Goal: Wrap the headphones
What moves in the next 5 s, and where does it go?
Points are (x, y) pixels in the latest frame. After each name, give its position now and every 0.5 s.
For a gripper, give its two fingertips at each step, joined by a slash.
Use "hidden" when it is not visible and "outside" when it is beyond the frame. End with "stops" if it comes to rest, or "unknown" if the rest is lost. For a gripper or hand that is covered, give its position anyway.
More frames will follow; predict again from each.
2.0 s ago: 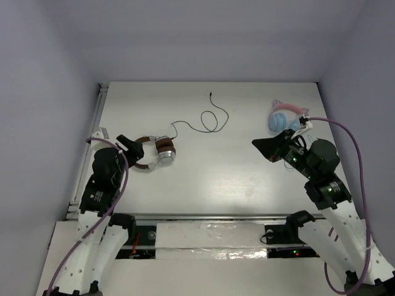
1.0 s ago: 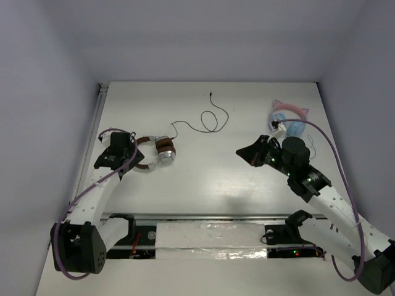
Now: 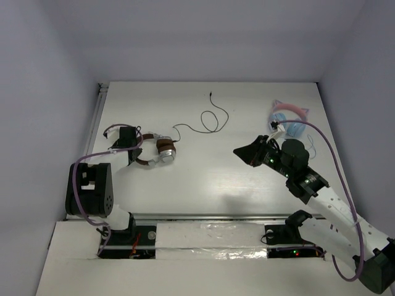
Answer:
brown and silver wired headphones: (157, 149) (170, 143) (177, 120) (180, 126) (182, 128) (183, 128) (183, 127) (183, 125) (184, 113) (181, 117) (183, 125)
robot's left gripper: (133, 155)/(135, 153) (143, 149)/(143, 149) (150, 118)/(150, 118) (155, 120)/(155, 120) (158, 120)/(158, 120) (161, 116)/(161, 116) (161, 117)/(161, 117) (161, 113)/(161, 113) (163, 114)/(164, 114) (155, 122)/(155, 122) (155, 128)/(155, 128)
robot's right gripper: (234, 150)/(235, 149) (232, 151)/(235, 150) (220, 144)/(229, 140) (209, 141)/(218, 135) (200, 136)/(207, 129) (196, 131)/(203, 123) (195, 127)/(205, 118) (194, 127)/(196, 126) (183, 157)/(183, 156) (184, 181)/(184, 180) (189, 190)/(189, 190)

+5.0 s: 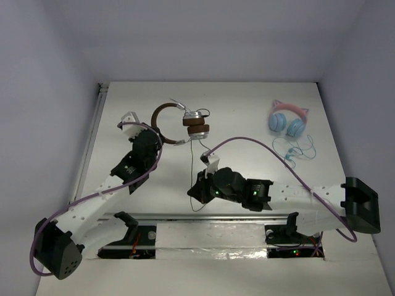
brown and silver wired headphones: (183, 125) (190, 154) (196, 170) (199, 174) (202, 178) (202, 177) (201, 177) (204, 171) (207, 158) (210, 146) (211, 135)
robot's left gripper: (155, 128)/(155, 128) (169, 155)/(169, 155) (168, 163)/(168, 163) (169, 165)/(169, 165) (176, 170)/(176, 170) (173, 165)/(173, 165) (177, 163)/(177, 163) (180, 152)/(180, 152) (180, 136)/(180, 136) (181, 123)/(181, 123) (180, 113)/(180, 113)
robot's right gripper: (189, 190)/(189, 190) (195, 188)/(195, 188) (211, 175)/(211, 175) (221, 167)/(222, 166) (224, 156)/(225, 156) (225, 155)/(229, 154) (228, 146)/(233, 145) (223, 151)/(228, 150) (235, 149)/(238, 147) (222, 162)/(230, 156) (218, 164)/(225, 160)

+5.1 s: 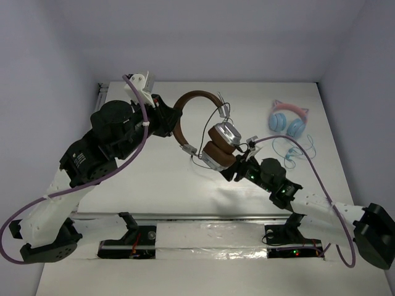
brown and silver wired headphones: (210, 133) (213, 134) (214, 132) (215, 124) (210, 104) (196, 110) (190, 146) (194, 171) (199, 176) (204, 179) (207, 170)
robot's left gripper: (180, 111)/(180, 111) (183, 111)/(183, 111) (184, 109)/(184, 109) (188, 107)/(188, 107) (177, 92)/(177, 92) (163, 100)/(163, 100) (159, 144)/(159, 144) (165, 163)/(165, 163) (171, 167)/(171, 167) (178, 165)/(178, 165) (181, 155)/(181, 155)
robot's right gripper: (217, 165)/(224, 162) (213, 158)/(220, 155) (213, 154)/(218, 152) (214, 150)/(214, 150) (201, 172)/(201, 172) (191, 196)/(191, 196) (203, 190)/(203, 190) (221, 175)/(221, 175) (234, 160)/(234, 160) (230, 149)/(230, 149) (224, 150)/(227, 150)

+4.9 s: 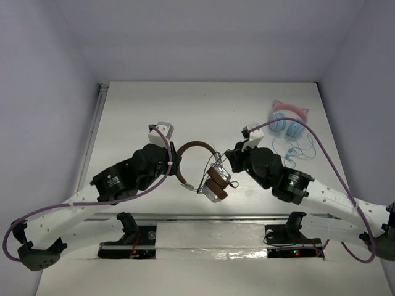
brown and silver wired headphones: (206, 173) (211, 162) (215, 151) (216, 140) (214, 133) (212, 126) (204, 125) (206, 145) (208, 151) stops
robot's left gripper: (179, 156)/(179, 156) (184, 143)/(184, 143) (186, 131)/(186, 131) (186, 124)/(186, 124) (183, 118)/(183, 118) (182, 120)/(182, 120) (174, 125)/(174, 125) (179, 146)/(179, 146) (183, 153)/(183, 153) (182, 155)/(182, 155) (181, 151)/(181, 151)
robot's right gripper: (228, 150)/(228, 150) (218, 156)/(226, 153) (214, 160)/(219, 157) (216, 163)/(222, 160) (220, 164)/(221, 163) (213, 173)/(213, 173) (201, 179)/(201, 179) (193, 166)/(193, 166) (200, 152)/(201, 152) (201, 151)/(201, 151) (195, 154)/(196, 154)

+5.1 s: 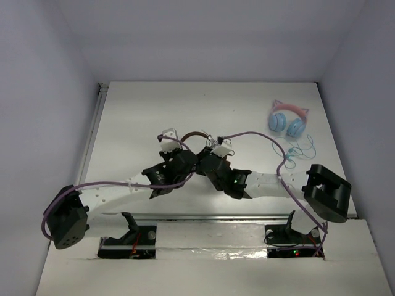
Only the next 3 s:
brown and silver wired headphones: (206, 153) (203, 147) (205, 143) (214, 141) (220, 138) stops
robot's left gripper: (179, 150)/(179, 150) (180, 147)/(180, 147) (179, 143)/(179, 143) (190, 135)/(190, 135) (197, 137)/(199, 136) (178, 119)/(199, 114) (153, 114)/(173, 111)
robot's right gripper: (192, 156)/(196, 157) (190, 160)/(198, 162) (203, 156)/(211, 157) (239, 159)/(239, 159) (240, 163)/(245, 163) (261, 151)/(276, 153) (322, 144)/(327, 149)

